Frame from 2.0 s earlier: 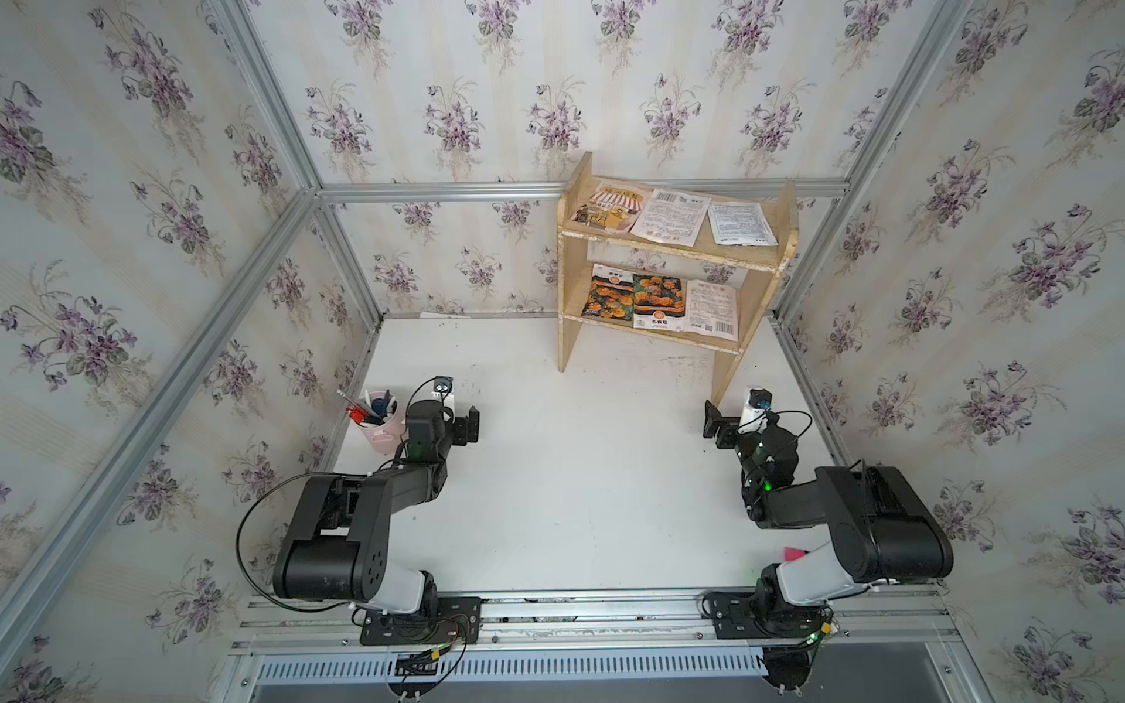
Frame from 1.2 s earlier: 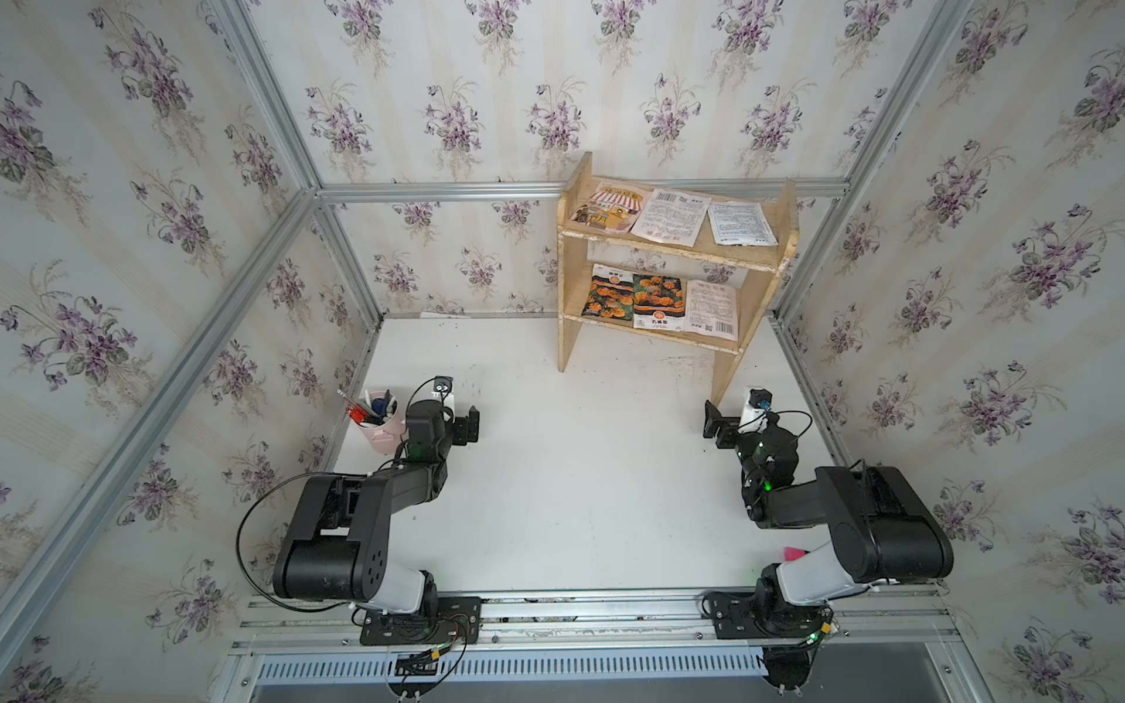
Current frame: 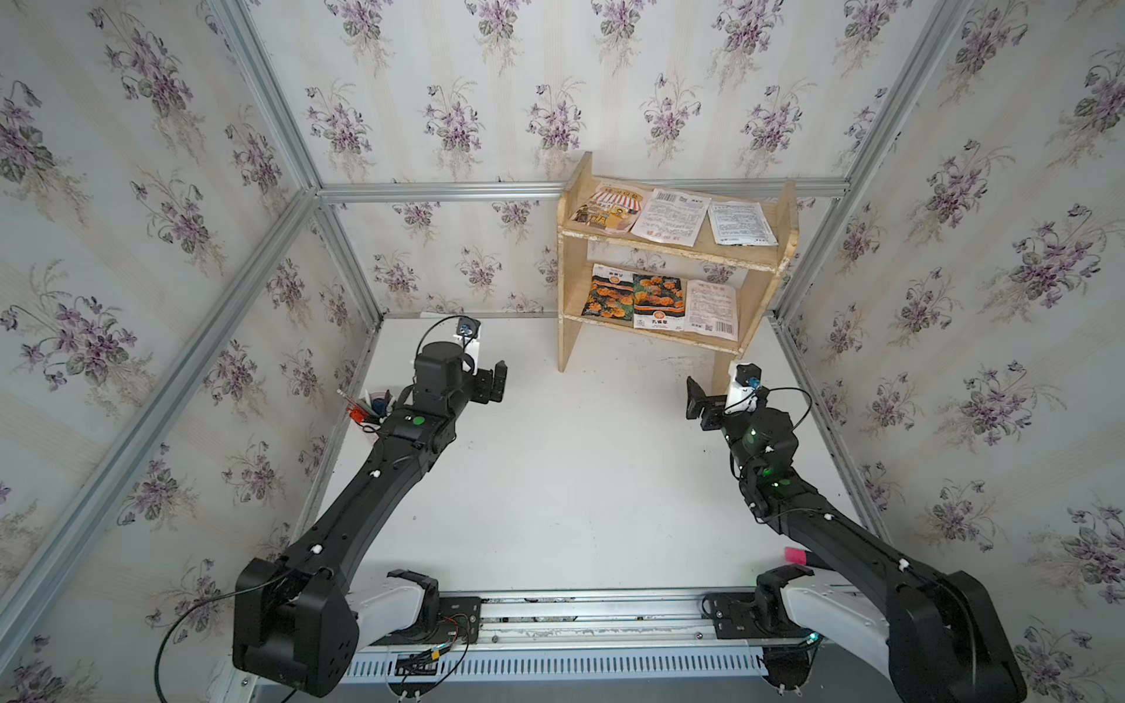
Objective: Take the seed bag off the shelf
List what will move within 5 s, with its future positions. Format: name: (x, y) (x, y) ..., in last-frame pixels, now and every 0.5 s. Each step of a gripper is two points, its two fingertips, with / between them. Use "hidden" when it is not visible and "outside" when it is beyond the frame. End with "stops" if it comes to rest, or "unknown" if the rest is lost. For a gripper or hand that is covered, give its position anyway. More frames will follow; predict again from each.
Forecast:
robot's left gripper: (456, 354)/(503, 365) (502, 301)/(551, 315) (545, 277)/(587, 268) (567, 259)/(593, 236) (574, 242)/(595, 217) (563, 230)/(605, 219) (574, 226)/(618, 227) (540, 292)/(586, 303) (517, 319)/(565, 334) (525, 316)/(571, 331) (514, 327)/(561, 343)
robot's right gripper: (690, 378)/(736, 374) (689, 366)/(738, 363) (695, 371)/(742, 367) (704, 372)/(750, 369) (707, 375)/(752, 372) (705, 374)/(751, 366) (709, 373)/(757, 365) (703, 371)/(750, 361) (728, 362)/(780, 362) (748, 344)/(803, 351) (742, 331)/(792, 339)

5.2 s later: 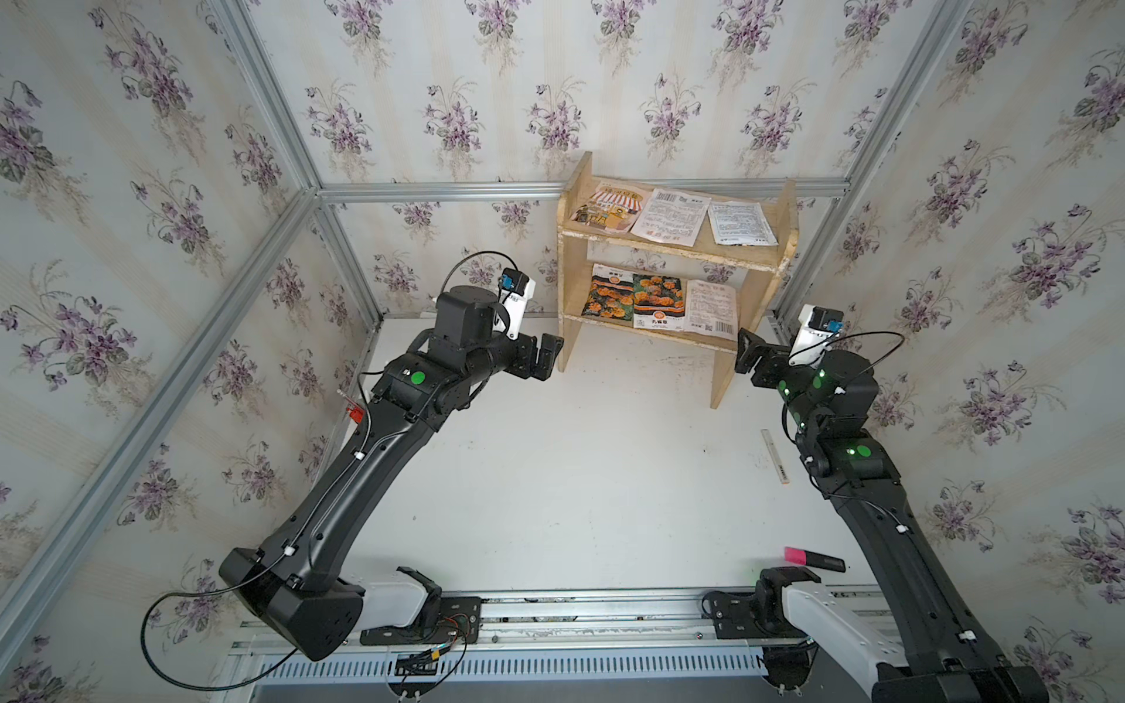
robot's left gripper: (514, 326)/(561, 342) (514, 327)/(561, 344) (515, 325)/(562, 342) (516, 326)/(563, 343) (500, 330)/(549, 348) (494, 341)/(543, 360) (502, 351)/(549, 369) (509, 362)/(555, 379) (508, 370)/(553, 387) stops
robot's right gripper: (742, 331)/(791, 338) (740, 328)/(790, 335) (739, 328)/(788, 334) (736, 328)/(784, 332) (687, 311)/(734, 303) (666, 255)/(714, 247) (712, 210)/(762, 216) (721, 201)/(762, 210) (723, 212)/(761, 220) (718, 225)/(756, 232) (718, 234)/(756, 241)

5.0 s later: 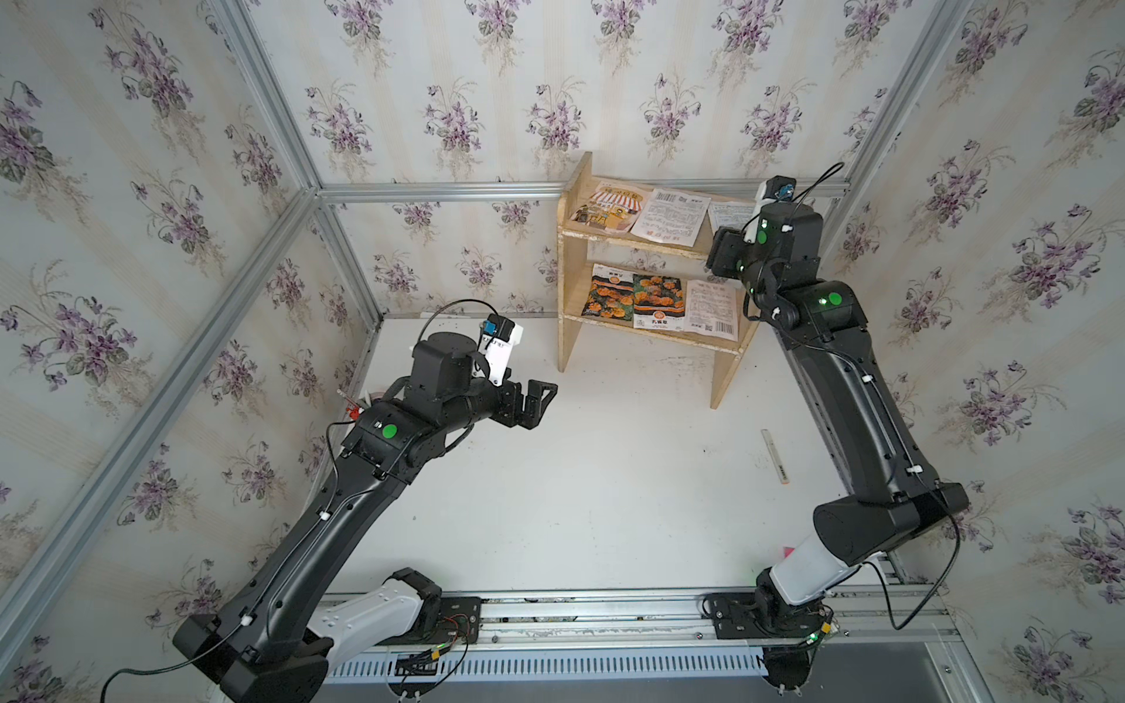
robot's right gripper: (718, 234)/(756, 241) (730, 209)/(768, 217) (734, 213)/(772, 221) (728, 226)/(762, 232) (725, 241)/(759, 247) (717, 220)/(768, 227) (732, 207)/(782, 218) (729, 221)/(772, 231) (712, 240)/(754, 246) (712, 238)/(751, 244) (714, 235)/(748, 238)

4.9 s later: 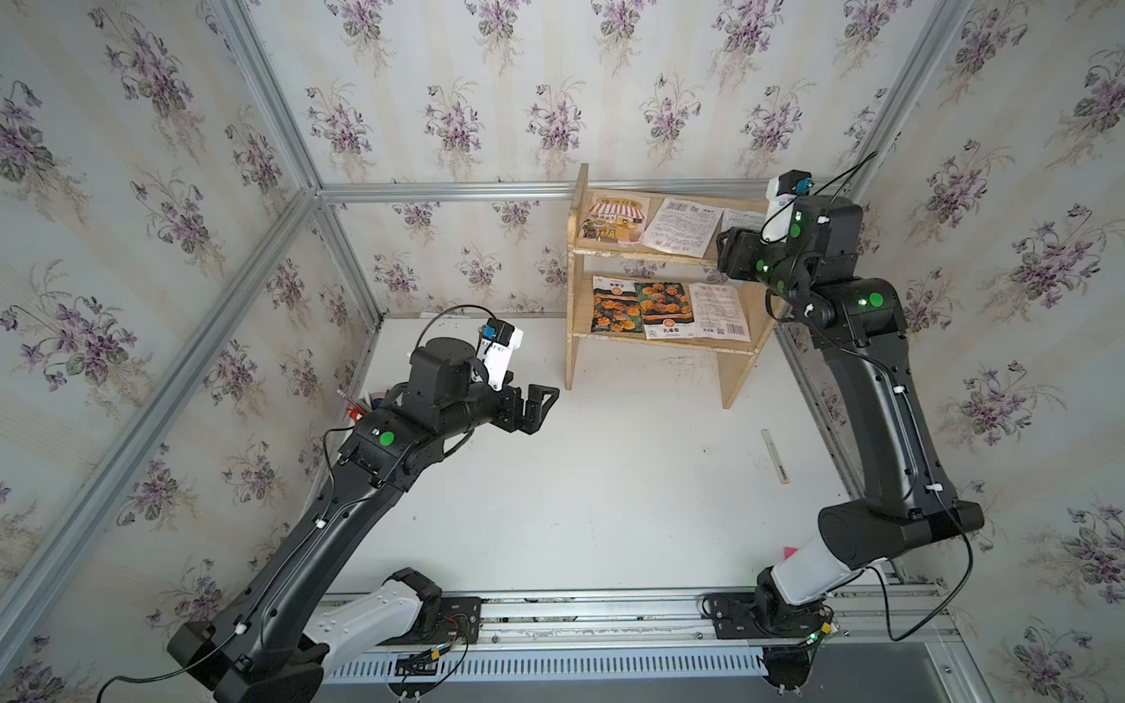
white seed bag with barcode and orange print: (682, 227) (682, 227) (682, 227) (682, 227) (682, 227) (688, 211) (704, 205) (717, 219) (689, 265) (662, 321) (652, 333)
robot's left gripper: (513, 376)/(557, 394) (512, 375)/(557, 392) (508, 379)/(553, 398) (506, 380)/(550, 399) (505, 380)/(550, 399) (504, 380)/(549, 399) (508, 378)/(553, 396) (541, 364)/(579, 375) (580, 360)/(608, 363) (620, 345)/(639, 348) (636, 346)/(643, 347)
robot's right gripper: (719, 237)/(755, 242) (697, 247)/(723, 251) (692, 251)/(713, 259) (690, 253)/(707, 261) (690, 252)/(702, 258) (696, 251)/(699, 253) (710, 238)/(712, 239) (719, 265)/(720, 265) (709, 327)/(710, 326) (693, 381)/(694, 380) (692, 389)/(693, 388)

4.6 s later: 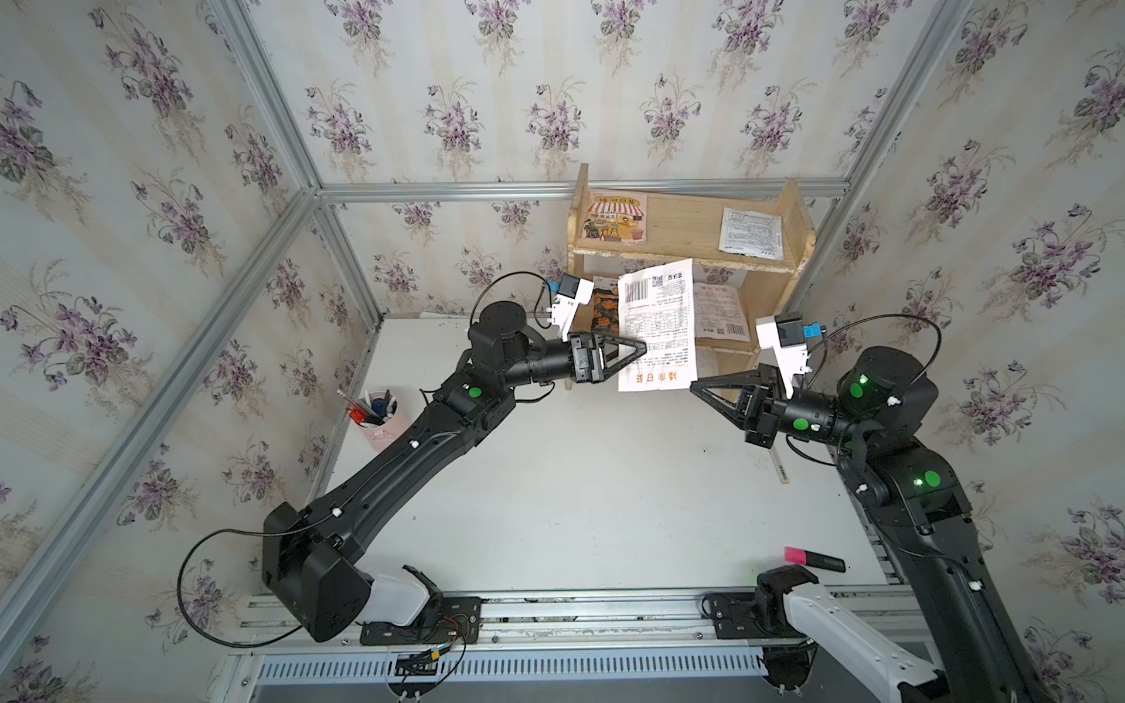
white seed bag with barcode and orange print: (657, 327) (651, 334) (645, 341) (588, 373) (538, 398) (516, 412) (504, 421) stops
robot's left gripper: (627, 345)/(644, 348) (637, 348)/(642, 349) (632, 354)/(633, 354) (568, 397)/(569, 397) (528, 410)/(530, 410) (511, 414)/(512, 414) (490, 423)/(501, 422) (472, 428)/(488, 427) (446, 414)/(489, 413) (464, 393)/(509, 391) (495, 382)/(540, 390)
robot's right gripper: (692, 386)/(692, 385) (692, 389)/(693, 388) (688, 394)/(699, 376) (686, 407)/(711, 391) (638, 454)/(667, 433) (597, 473)/(630, 448) (600, 471)/(635, 448) (605, 474)/(640, 451) (613, 468)/(650, 445) (645, 418)/(688, 404) (678, 319)/(731, 314)

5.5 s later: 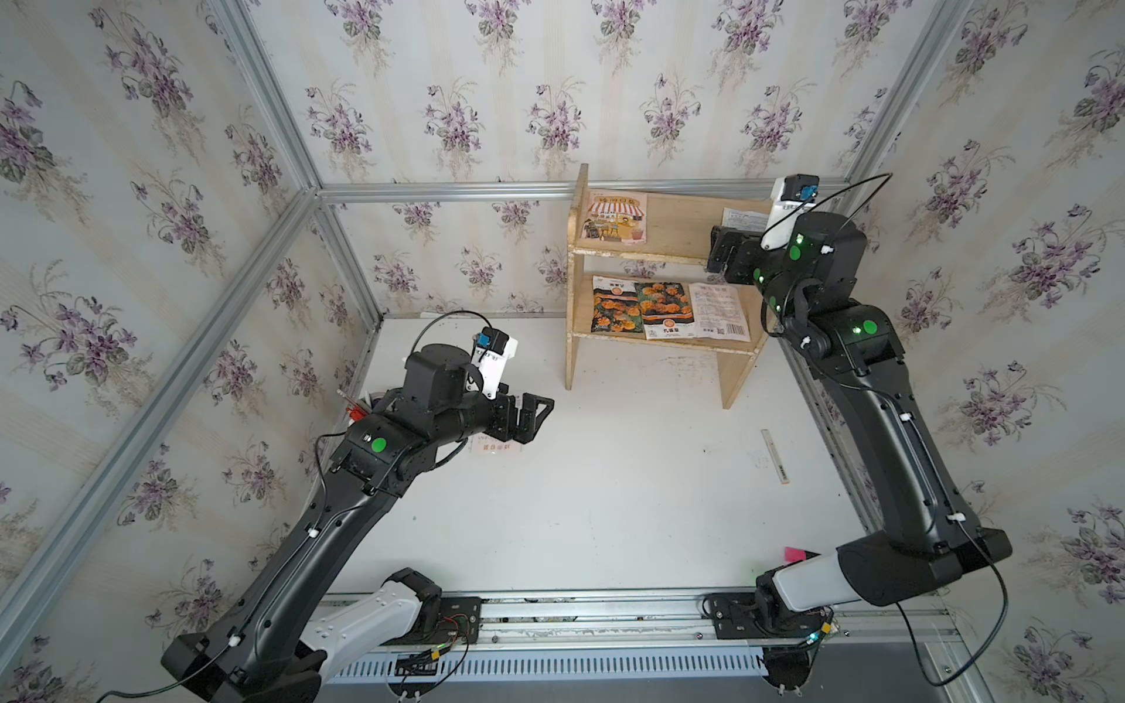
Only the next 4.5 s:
small white seed bag with black text: (751, 232) (749, 231) (748, 231) (747, 230) (747, 232) (747, 232) (746, 233) (741, 239) (736, 251) (737, 251)
robot's right gripper: (716, 229)/(773, 235) (717, 222)/(769, 231) (724, 225)/(772, 234) (734, 231)/(765, 236) (736, 245)/(766, 248) (726, 229)/(764, 233) (733, 227)/(769, 231) (727, 239)/(759, 241) (728, 246)/(761, 248) (736, 231)/(773, 234)

